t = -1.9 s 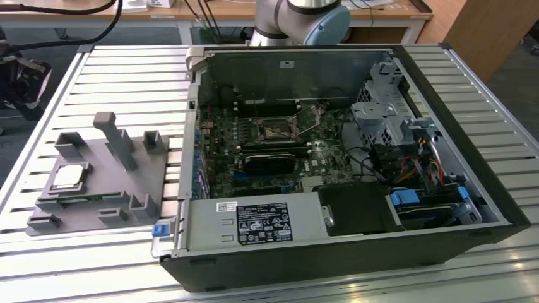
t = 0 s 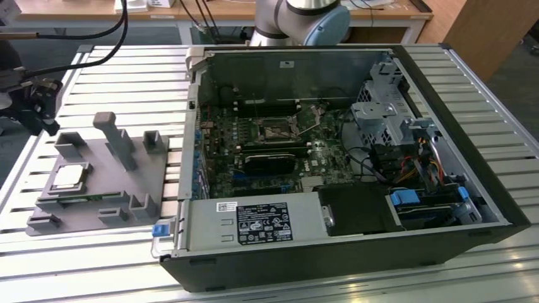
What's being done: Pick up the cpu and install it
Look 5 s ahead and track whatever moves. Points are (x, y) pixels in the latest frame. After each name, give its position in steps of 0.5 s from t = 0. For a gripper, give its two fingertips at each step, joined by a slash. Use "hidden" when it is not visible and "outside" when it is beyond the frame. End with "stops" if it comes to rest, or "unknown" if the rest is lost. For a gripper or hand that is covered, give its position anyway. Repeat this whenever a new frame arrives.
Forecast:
gripper: (56, 143)/(45, 143) (62, 145)/(39, 146) (64, 146)/(29, 146) (62, 147)/(24, 148) (61, 149)/(22, 149) (62, 151)/(24, 151) (65, 154)/(27, 155) (66, 156)/(29, 156) (67, 157)/(30, 158) stops

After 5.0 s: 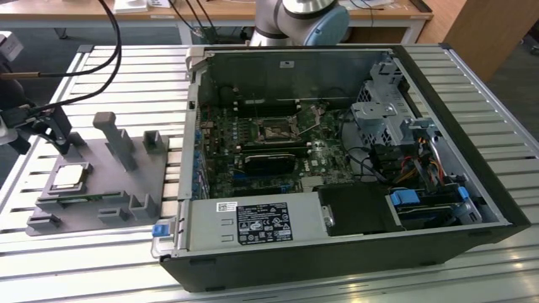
gripper: (68, 160)/(31, 161) (69, 162)/(33, 162) (71, 163)/(35, 164) (73, 165)/(37, 166) (75, 169)/(39, 170) (77, 173)/(41, 174) (79, 175)/(44, 177) (81, 177)/(46, 180) (83, 179)/(48, 182) (84, 181)/(50, 184) (86, 183)/(52, 185)

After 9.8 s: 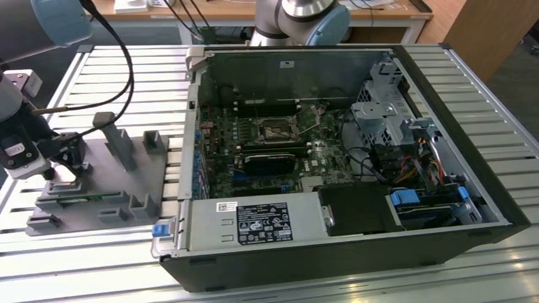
silver square CPU: (65, 173) (61, 170) (58, 167) (56, 165) (53, 163) (51, 161) (50, 159) (48, 158) (47, 156) (45, 155) (43, 153)
gripper: (81, 182)/(56, 185) (77, 179)/(52, 181) (75, 176)/(49, 179) (73, 174)/(48, 177) (72, 173)/(47, 176) (70, 171)/(44, 174) (69, 169)/(42, 172) (67, 168)/(40, 170) (66, 166)/(38, 169) stops

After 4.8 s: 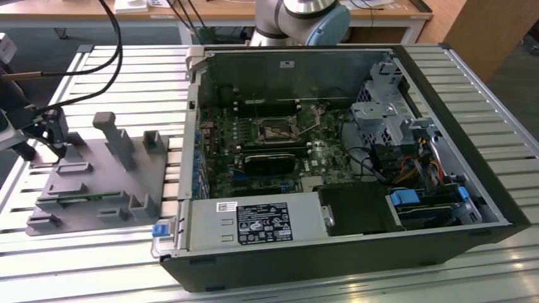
silver square CPU: (45, 154) (42, 151) (39, 148) (36, 145) (33, 142) (29, 138) (24, 134) (19, 129) (13, 124) (7, 118) (3, 112)
gripper: (64, 164)/(37, 167) (62, 162)/(34, 164) (59, 159)/(31, 161) (56, 156)/(27, 158) (53, 152)/(23, 155) (49, 148)/(19, 151) (45, 144)/(15, 147) (41, 140)/(10, 142) (37, 135)/(5, 137) (32, 129)/outside (26, 123)/outside

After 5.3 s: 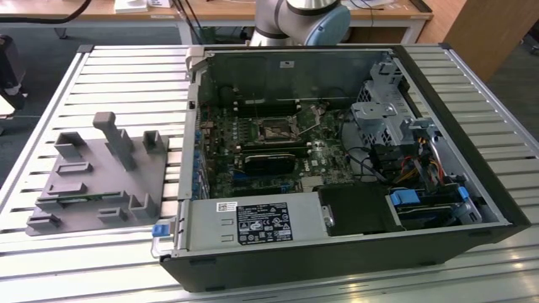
silver square CPU: (1, 108) hidden hidden hidden hidden hidden hidden hidden hidden (12, 77) (21, 77)
gripper: (23, 119)/outside (16, 111)/outside (8, 102)/outside (1, 94)/outside (2, 93)/outside (7, 93)/outside (13, 92)/outside (22, 92)/outside (31, 92)/outside (39, 91)/(3, 93) (48, 91)/(12, 93)

